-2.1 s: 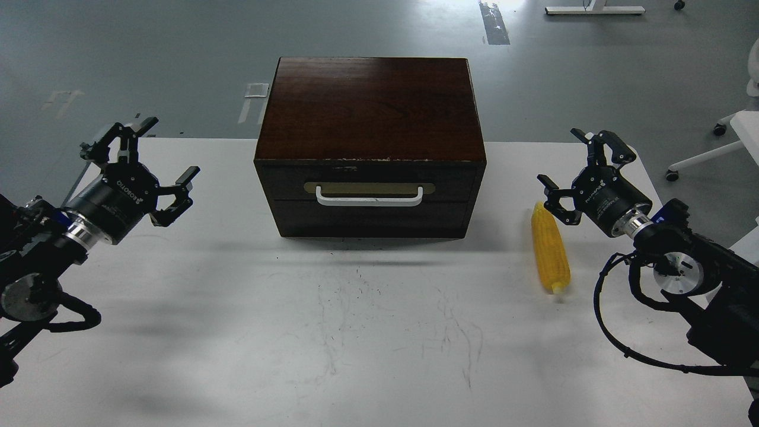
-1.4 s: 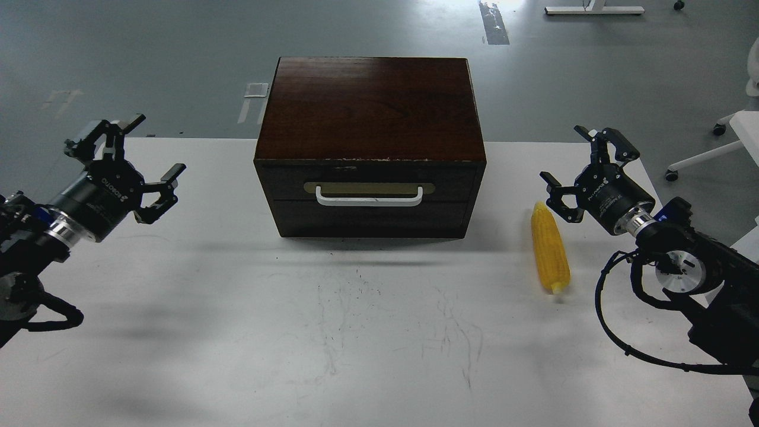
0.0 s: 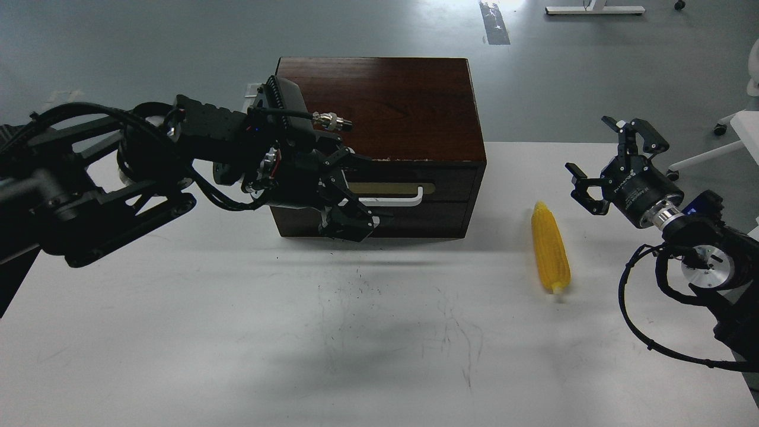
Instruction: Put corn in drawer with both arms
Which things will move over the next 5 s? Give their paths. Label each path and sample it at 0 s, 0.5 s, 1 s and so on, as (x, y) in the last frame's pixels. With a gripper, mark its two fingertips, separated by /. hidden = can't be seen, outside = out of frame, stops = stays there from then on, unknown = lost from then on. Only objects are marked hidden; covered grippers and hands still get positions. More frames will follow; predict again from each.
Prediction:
dark wooden drawer with white handle: (370, 185) (370, 185) (370, 185) (370, 185) (370, 185) (370, 185) (370, 186) (370, 194) (370, 205) stops
robot's left gripper: (394, 220)/(375, 170) (405, 236)/(391, 184) (406, 237)/(392, 186) (400, 239)/(385, 190) (395, 239)/(381, 190) (394, 239)/(379, 192) (397, 246)/(382, 198) (402, 279)/(394, 227) (400, 309)/(400, 249) (433, 257)/(420, 199) (353, 76)/(353, 119)
robot's right gripper: (608, 121)/(572, 163) (608, 122)/(573, 164) (608, 122)/(573, 164) (610, 121)/(574, 163) (614, 120)/(578, 162) (620, 119)/(583, 161) (623, 119)/(586, 161) (622, 118)/(585, 160) (626, 117)/(588, 159) (634, 113)/(596, 155) (636, 111)/(597, 154)

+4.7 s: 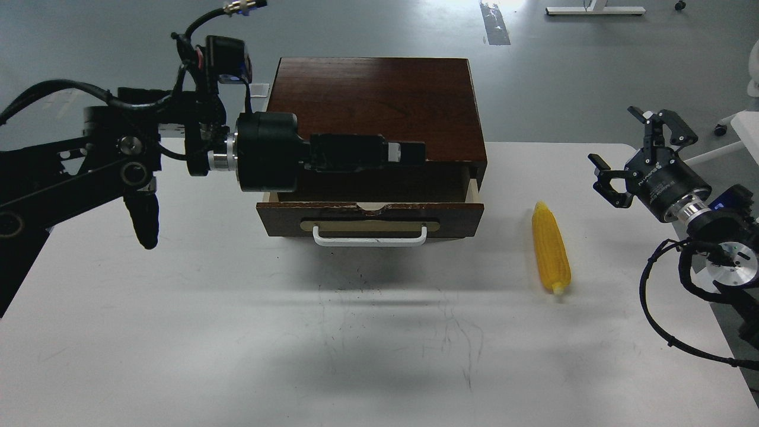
yellow corn cob: (550, 249) (550, 249) (550, 249) (550, 249) (550, 249) (550, 249) (513, 164) (471, 83) (380, 134) (374, 171) (376, 181)
robot's left gripper: (438, 172)/(412, 163) (250, 47)/(276, 100) (187, 64)/(226, 114) (186, 60)/(226, 111) (187, 60)/(227, 111) (189, 61)/(229, 112) (192, 62)/(232, 112) (192, 60)/(233, 110) (188, 57)/(229, 107) (186, 55)/(227, 106) (180, 55)/(222, 105)
robot's right gripper: (635, 112)/(596, 154) (637, 107)/(604, 154) (607, 142)/(622, 175) (556, 223)/(592, 229) (534, 244)/(570, 249) (537, 253)/(552, 255) (540, 220)/(545, 221) (479, 98)/(486, 95) (383, 151)/(386, 142) (395, 186)/(395, 174) (398, 204)/(398, 171)

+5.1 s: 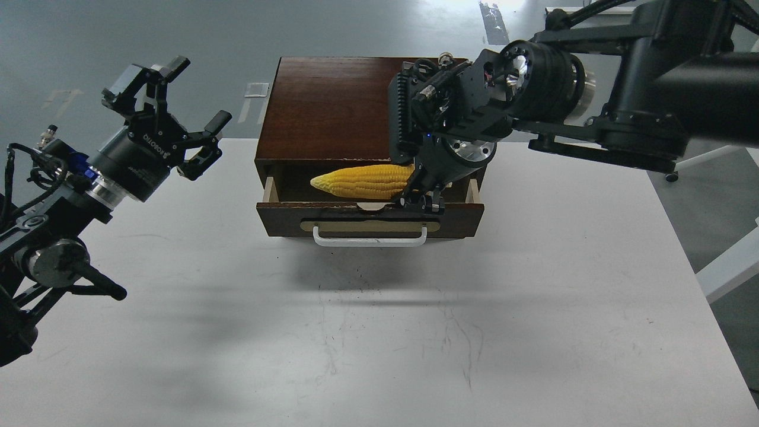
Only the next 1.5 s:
robot's left gripper: (179, 55)/(221, 105) (179, 55)/(221, 105) (183, 60)/(224, 109) (191, 77)/(230, 125)
robot's right gripper: (398, 205)/(398, 170) (399, 198)/(401, 142) (443, 89)/(472, 96) (549, 56)/(531, 106)

